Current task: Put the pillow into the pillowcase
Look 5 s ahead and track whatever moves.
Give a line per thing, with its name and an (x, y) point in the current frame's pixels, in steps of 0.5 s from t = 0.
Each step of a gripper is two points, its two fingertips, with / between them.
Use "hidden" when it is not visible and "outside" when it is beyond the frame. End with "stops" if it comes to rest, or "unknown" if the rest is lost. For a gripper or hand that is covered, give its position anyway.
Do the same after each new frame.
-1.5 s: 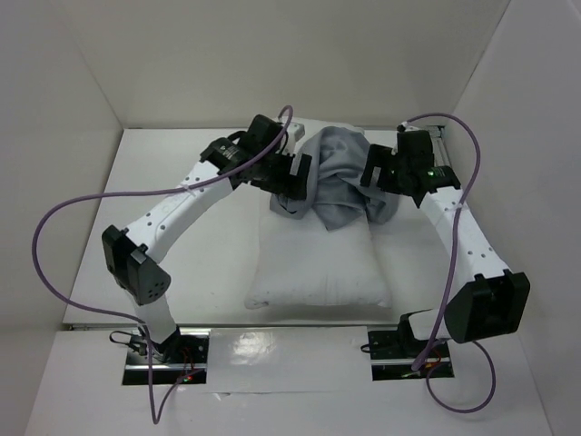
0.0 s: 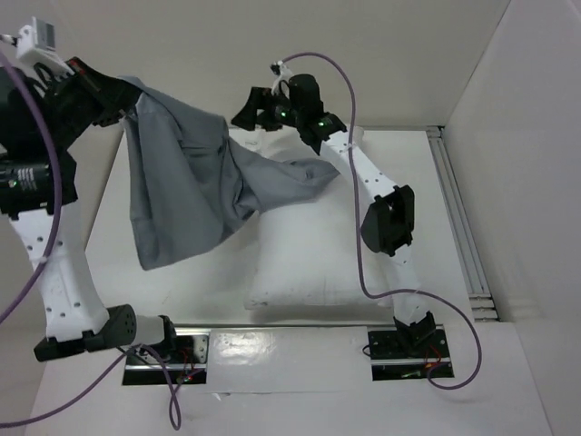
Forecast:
white pillow: (316, 214) (316, 214) (314, 212) (383, 197) (392, 195) stops
grey pillowcase: (202, 177) (188, 177) (170, 188) (211, 201) (244, 232) (247, 235) (247, 235) (243, 226) (244, 227) (244, 226) (241, 209)
robot's left gripper: (140, 84)/(140, 84) (118, 110)/(118, 110) (117, 104)/(117, 104) (226, 127)/(228, 126) (204, 172)/(220, 165) (193, 211)/(215, 204) (211, 211)/(211, 211) (201, 187)/(206, 185) (201, 201)/(224, 194) (204, 202)/(219, 198) (205, 172)/(205, 172)
robot's right gripper: (232, 120)/(251, 119) (345, 154)/(377, 157) (343, 225)/(343, 225) (386, 164)/(413, 174) (316, 185)/(340, 184) (292, 229)/(319, 224) (304, 230)/(306, 229) (301, 206)/(301, 206) (303, 209)/(303, 209) (304, 209)/(304, 209) (304, 190)/(304, 190)

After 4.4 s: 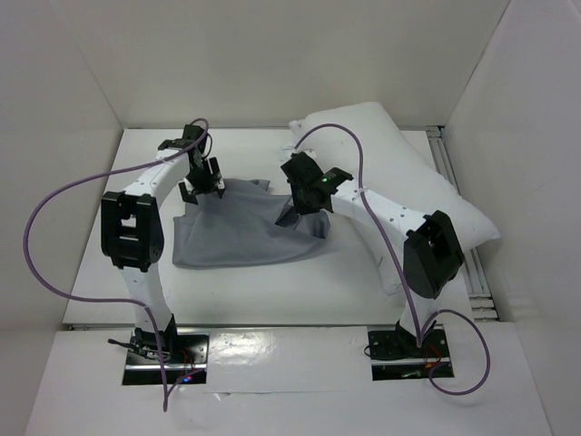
grey pillowcase: (244, 227) (244, 224) (227, 150) (239, 143) (237, 156) (212, 104) (217, 154) (216, 190) (216, 194) (216, 194) (215, 187)
robot's left gripper: (198, 203)/(220, 197) (212, 193)/(212, 193) (141, 89)/(141, 89) (120, 75)/(120, 75) (134, 62)/(134, 62) (81, 17)/(81, 17) (121, 134)/(128, 120) (150, 158)/(152, 155) (220, 229)/(241, 229) (211, 244)/(214, 244) (191, 181)/(191, 181)
robot's right gripper: (303, 209)/(303, 209) (304, 206)/(304, 206) (329, 123)/(329, 123) (364, 90)/(364, 90) (322, 86)/(322, 86) (308, 20)/(308, 20) (284, 133)/(291, 131) (294, 178)/(302, 176) (296, 208)/(315, 207) (310, 209)/(332, 208) (295, 216)/(318, 214)

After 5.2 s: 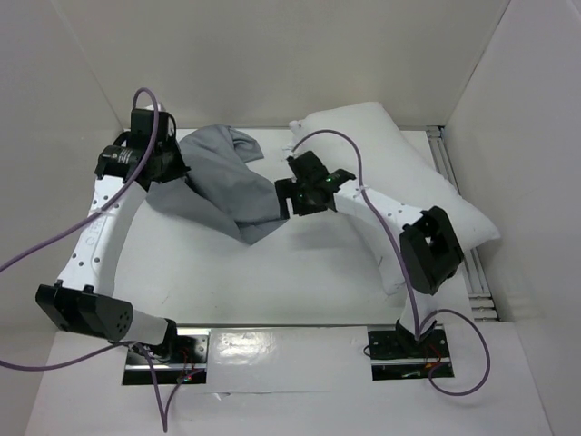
grey pillowcase: (215, 183) (213, 185) (213, 185) (214, 186) (221, 194) (222, 196) (221, 196) (222, 196) (221, 200) (209, 211) (208, 212)
robot's left gripper: (184, 171)/(184, 171) (189, 181)/(189, 181) (189, 173)/(189, 173) (189, 176)/(189, 176) (200, 215)/(200, 215) (225, 221)/(250, 225) (239, 227)/(266, 228) (241, 204)/(241, 204) (199, 208)/(199, 208) (162, 248)/(175, 240) (201, 251)/(221, 250)
robot's right gripper: (282, 217)/(306, 211) (250, 235)/(271, 217) (223, 226)/(245, 208) (251, 214)/(251, 214) (288, 174)/(288, 174) (285, 184)/(285, 184) (288, 182)/(288, 182) (289, 181)/(289, 181) (274, 199)/(288, 192) (282, 225)/(303, 215) (284, 233)/(305, 226)

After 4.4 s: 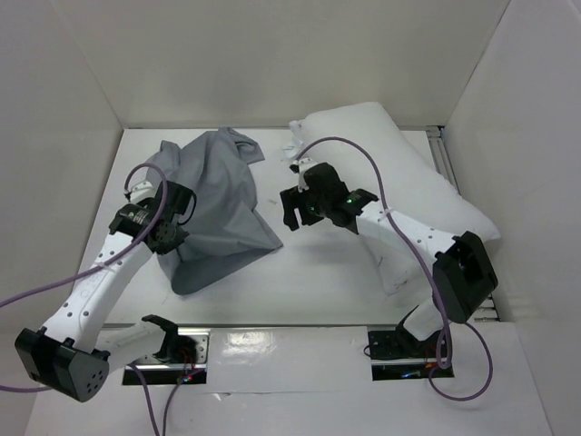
grey pillowcase: (210, 211) (208, 212) (207, 213) (205, 214) (218, 206) (228, 200) (228, 200) (227, 197) (226, 199) stops
robot's left gripper: (170, 243)/(172, 242) (194, 247)/(215, 244) (195, 255)/(218, 251) (177, 262)/(198, 252) (191, 214)/(207, 208) (251, 235)/(279, 240) (259, 242)/(284, 245) (252, 222)/(252, 222) (218, 190)/(218, 190) (210, 196)/(210, 196) (192, 212)/(192, 212)
robot's right gripper: (285, 222)/(305, 212) (281, 236)/(302, 227) (275, 246)/(293, 240) (264, 241)/(264, 241) (276, 179)/(276, 179) (292, 185)/(292, 185) (294, 184)/(294, 184) (296, 182)/(296, 182) (283, 186)/(295, 183) (305, 174)/(332, 171) (338, 168)/(366, 167)

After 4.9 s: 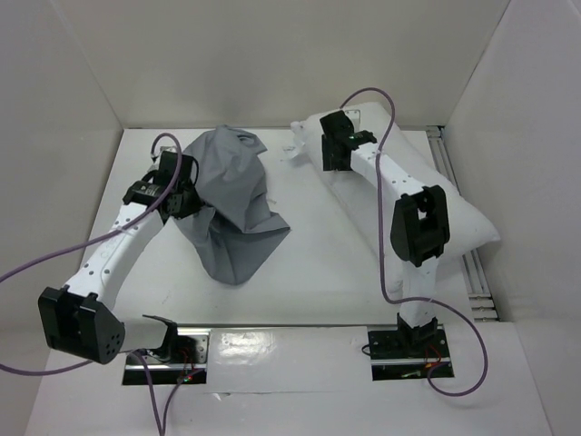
white pillow: (392, 196) (387, 203) (383, 209) (378, 215) (379, 217) (379, 225) (363, 246) (353, 258) (348, 255) (346, 247) (341, 250)
grey pillowcase: (223, 203) (223, 200) (222, 198) (221, 197) (221, 199) (219, 196) (216, 195) stops
robot's left gripper: (196, 208)/(196, 208) (172, 243)/(172, 243) (198, 212)/(198, 212) (218, 179)/(218, 179) (215, 186)/(215, 186) (210, 178)/(210, 178) (215, 173)/(215, 173) (217, 171)/(217, 171) (212, 177)/(212, 177) (211, 187)/(211, 187) (217, 190)/(217, 190)
robot's right gripper: (338, 167)/(365, 166) (345, 174)/(345, 174) (350, 178)/(350, 178) (312, 217)/(341, 214) (294, 197)/(305, 199) (316, 195)/(316, 195) (307, 250)/(307, 250) (298, 279)/(298, 279) (288, 272)/(288, 272) (286, 244)/(286, 244) (278, 256)/(278, 256)

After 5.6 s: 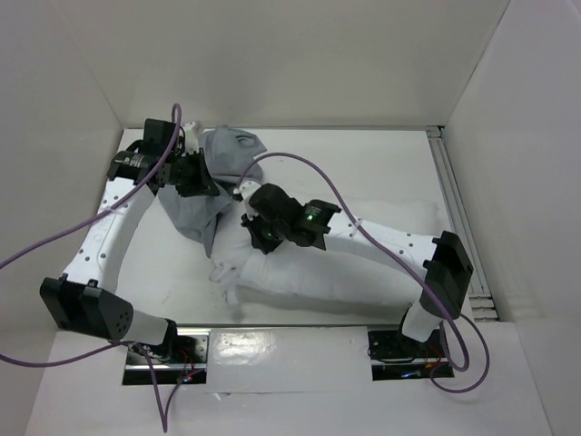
white pillow: (330, 250) (342, 232) (343, 222) (344, 218) (348, 218) (350, 219) (351, 220) (355, 220) (363, 221) stops
grey pillowcase: (211, 184) (216, 176) (220, 172) (220, 176) (225, 181) (228, 180) (230, 180) (235, 178) (242, 171) (241, 165) (241, 164)
robot's left gripper: (218, 192)/(218, 192) (213, 205)/(213, 205) (217, 212)/(217, 212) (223, 193)/(223, 193) (223, 213)/(242, 213) (229, 195)/(248, 196) (267, 156)/(267, 156) (274, 174)/(274, 174) (225, 179)/(242, 179) (228, 213)/(248, 211) (240, 185)/(259, 184)
robot's right gripper: (256, 243)/(256, 243) (272, 208)/(272, 208) (276, 191)/(276, 191) (273, 183)/(273, 183) (275, 199)/(275, 199) (275, 199)/(275, 199) (272, 208)/(272, 208) (293, 192)/(293, 192) stops

